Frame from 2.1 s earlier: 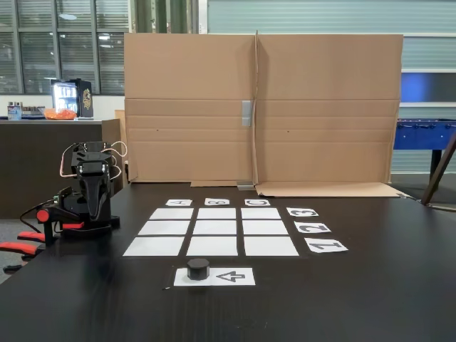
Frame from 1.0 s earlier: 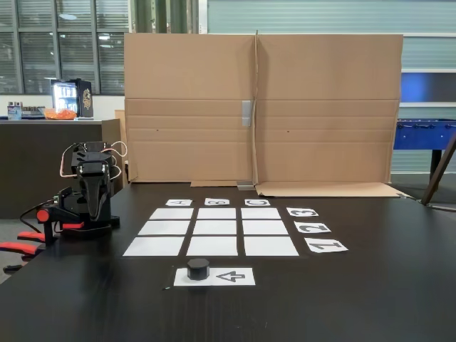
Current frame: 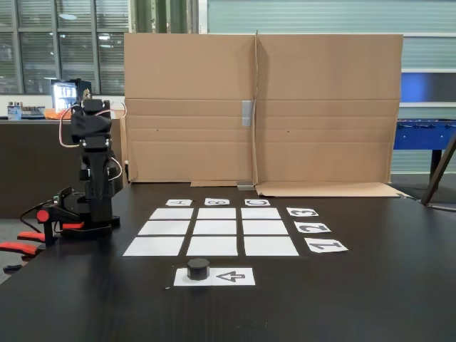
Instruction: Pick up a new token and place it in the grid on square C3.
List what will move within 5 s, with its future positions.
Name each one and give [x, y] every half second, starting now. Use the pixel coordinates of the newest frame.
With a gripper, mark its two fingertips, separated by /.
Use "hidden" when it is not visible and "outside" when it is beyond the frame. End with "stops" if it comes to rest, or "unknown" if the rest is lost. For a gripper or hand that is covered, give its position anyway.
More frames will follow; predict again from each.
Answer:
black cylindrical token: [198, 269] [198, 269] [198, 269] [198, 269] [198, 269] [198, 269] [198, 269] [198, 268] [197, 268] [194, 265] [191, 254]
gripper: [98, 201]/[98, 199] [110, 198]/[113, 193] [123, 199]/[134, 202] [137, 208]/[155, 216] [151, 222]/[171, 231] [167, 235]/[191, 248] [177, 247]/[205, 262] [183, 255]/[214, 272] [187, 259]/[218, 275] [188, 266]/[196, 270] [184, 255]/[193, 259]

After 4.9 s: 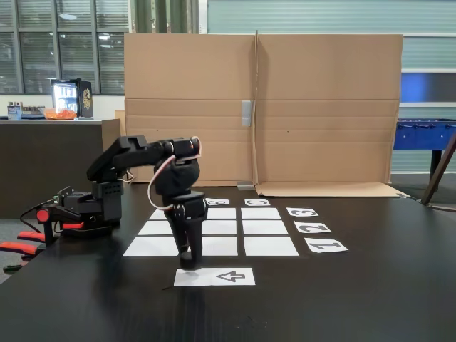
black cylindrical token: [190, 260] [199, 231] [208, 195] [214, 173] [224, 174] [236, 180] [246, 187] [248, 196] [253, 198] [256, 202] [260, 207]
gripper: [185, 261]/[194, 265] [191, 232]/[202, 234] [201, 196]/[213, 196] [207, 174]/[219, 172] [220, 169]/[231, 166] [234, 182]/[244, 180] [241, 191]/[252, 189] [242, 197]/[252, 195] [247, 198]/[258, 196] [250, 202]/[260, 199] [251, 203]/[261, 200]

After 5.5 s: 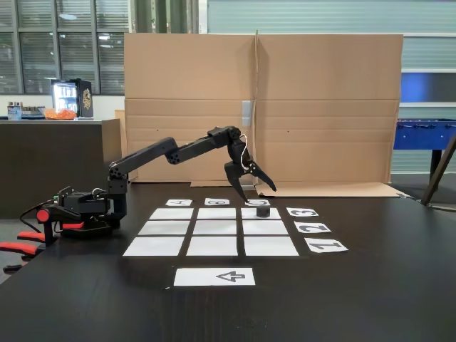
gripper: [249, 202]/[274, 195] [249, 180]/[282, 167] [242, 155]/[272, 132] [216, 149]/[239, 116] [169, 156]/[171, 150] [129, 175]/[129, 175] [119, 197]/[119, 197] [109, 215]/[109, 215] [109, 220]/[109, 220] stops

